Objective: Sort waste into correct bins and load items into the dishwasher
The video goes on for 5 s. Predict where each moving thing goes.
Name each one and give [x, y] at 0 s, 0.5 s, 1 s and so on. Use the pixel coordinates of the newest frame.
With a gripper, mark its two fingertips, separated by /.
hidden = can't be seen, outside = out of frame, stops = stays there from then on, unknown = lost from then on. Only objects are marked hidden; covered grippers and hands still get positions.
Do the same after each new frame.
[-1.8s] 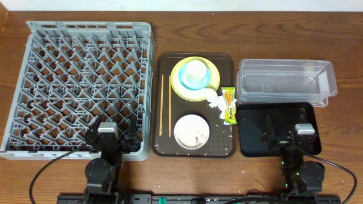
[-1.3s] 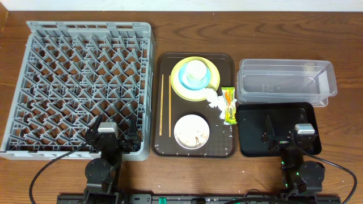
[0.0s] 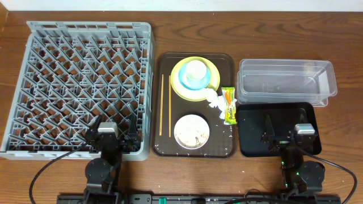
left gripper: [100, 115]/[133, 115] [100, 115]/[133, 115] [94, 109]/[131, 110] [114, 97]/[139, 102] [153, 84]/[153, 94] [154, 100]/[156, 107] [160, 104]/[168, 107] [166, 104]/[176, 106] [168, 104]/[177, 106] stops

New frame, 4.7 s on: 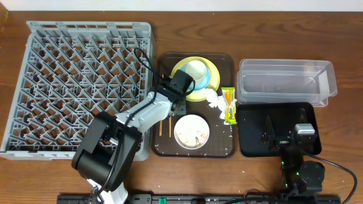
wooden chopstick: [170, 106] [171, 106] [165, 94] [141, 86] [138, 96] [139, 102] [138, 105] stops
left gripper: [168, 105]/[177, 106] [170, 105]/[173, 105] [164, 96]/[167, 97] [140, 90]/[143, 90] [137, 96]/[140, 96] [135, 97]/[143, 99] [136, 99]/[148, 101] [155, 108]/[167, 111] [159, 108]/[170, 110] stops

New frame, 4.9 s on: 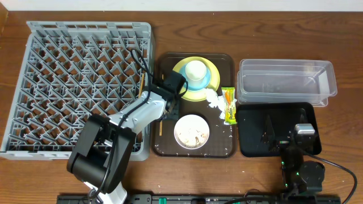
wooden chopstick: [162, 105] [167, 104] [170, 105] [149, 92] [133, 84] [135, 93] [137, 101] stops
left gripper: [160, 108]/[170, 109] [166, 108]/[170, 108] [168, 108]/[171, 108] [147, 95]/[151, 96] [130, 87]/[135, 88] [128, 95]/[136, 96] [125, 102]/[136, 104] [127, 111]/[135, 116] [129, 119]/[134, 127] [129, 123]/[134, 132] [129, 123]/[134, 132]
right gripper: [268, 116]/[302, 116] [268, 116]/[302, 116] [268, 116]/[302, 116] [268, 116]/[302, 116] [268, 116]/[302, 116] [268, 116]/[302, 116] [268, 116]/[302, 116] [268, 116]/[302, 116] [268, 116]/[302, 116] [265, 116]/[291, 112] [260, 116]/[272, 106]

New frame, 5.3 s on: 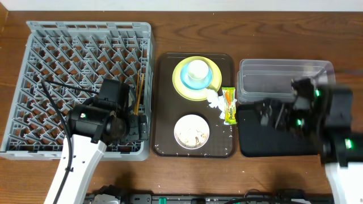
white bowl: [192, 131] [192, 131] [192, 131] [192, 131] [192, 131] [192, 132] [196, 135] [202, 125] [228, 99] [261, 91] [268, 112]
left gripper: [129, 123]/[134, 132] [119, 125]/[123, 134] [91, 131]/[95, 137] [28, 148]/[33, 143] [45, 152]/[49, 144] [57, 153]/[61, 144] stops
right gripper: [256, 116]/[261, 102] [211, 135]/[222, 119] [177, 147]/[194, 131] [168, 147]/[186, 132] [175, 143]/[184, 136] [180, 142]/[183, 139] [184, 146]/[187, 143] [189, 135]/[192, 132] [214, 107]/[218, 104] [246, 95]/[249, 91] [253, 110]/[256, 108]

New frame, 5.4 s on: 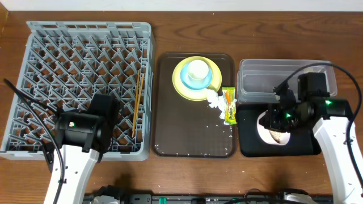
white bowl: [274, 128] [270, 129] [272, 125] [268, 123] [269, 120] [268, 121] [248, 112] [211, 111] [183, 129] [159, 109] [131, 97]
rice and food scraps: [276, 132] [276, 134] [279, 139] [272, 141] [271, 139] [271, 139] [272, 136] [273, 133] stops
right gripper: [259, 122]/[262, 121] [263, 122]/[265, 121] [271, 121]/[272, 120] [269, 120]/[271, 118] [272, 117]/[273, 115] [272, 116]/[273, 114] [246, 112]/[248, 110] [202, 116]/[204, 113] [172, 135]/[175, 132] [151, 120]/[153, 117] [130, 108]/[131, 106]

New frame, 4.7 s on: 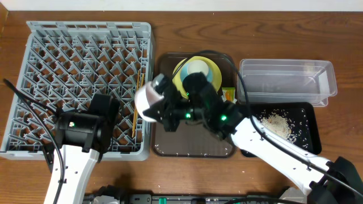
white bowl: [149, 101] [120, 94] [118, 116] [113, 127] [113, 131] [122, 131] [127, 132] stops
right gripper: [143, 114]/[145, 111] [121, 104]/[121, 102] [119, 120]/[119, 117] [114, 129]/[114, 127] [116, 128]/[116, 124] [128, 114]/[129, 111] [150, 99]/[150, 97] [174, 86]/[175, 84] [198, 74]/[199, 72] [206, 89]/[211, 84] [209, 112]/[219, 103]

